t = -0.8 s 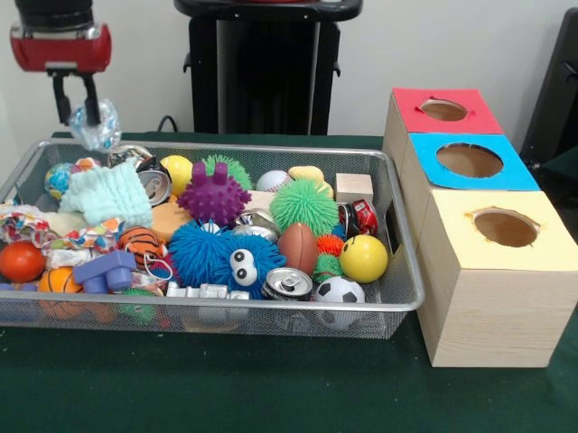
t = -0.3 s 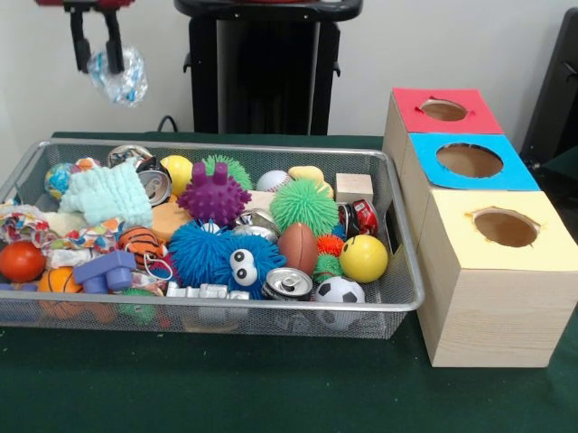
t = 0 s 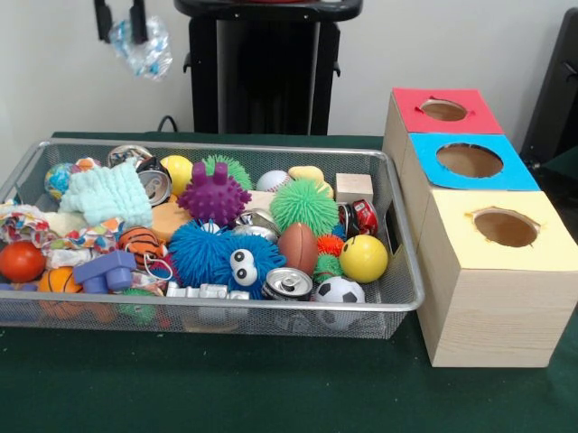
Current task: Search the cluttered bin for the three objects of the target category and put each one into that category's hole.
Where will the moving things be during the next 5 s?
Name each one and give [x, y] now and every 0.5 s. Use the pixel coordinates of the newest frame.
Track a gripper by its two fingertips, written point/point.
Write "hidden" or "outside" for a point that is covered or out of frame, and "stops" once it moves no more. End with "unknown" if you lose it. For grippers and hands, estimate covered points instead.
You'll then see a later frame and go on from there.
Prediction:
crumpled clear and blue plastic: [141, 48] [225, 35] [304, 40] [347, 35] [395, 51] [434, 81] [440, 121] [440, 135] [491, 107] [521, 93] [488, 120]
gripper: [129, 37]/[114, 37] [222, 26]/[206, 26] [298, 35]/[283, 35] [342, 32]/[328, 32] [389, 48]/[375, 47] [430, 77]/[417, 77] [435, 121]/[422, 121] [430, 141]/[417, 140] [487, 101]/[474, 100] [511, 89]/[498, 88] [473, 121]/[460, 120]

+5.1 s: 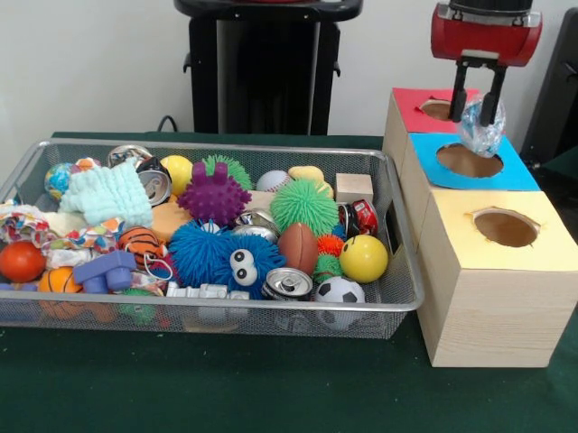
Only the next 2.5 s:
crumpled clear and blue plastic: [481, 125] [471, 124] [469, 172] hidden hidden hidden
gripper: [470, 123]/[457, 121] [459, 122]/[446, 120] [470, 124]/[432, 119] [476, 122]/[439, 117] [459, 117]/[421, 111] [365, 109]/[327, 102]

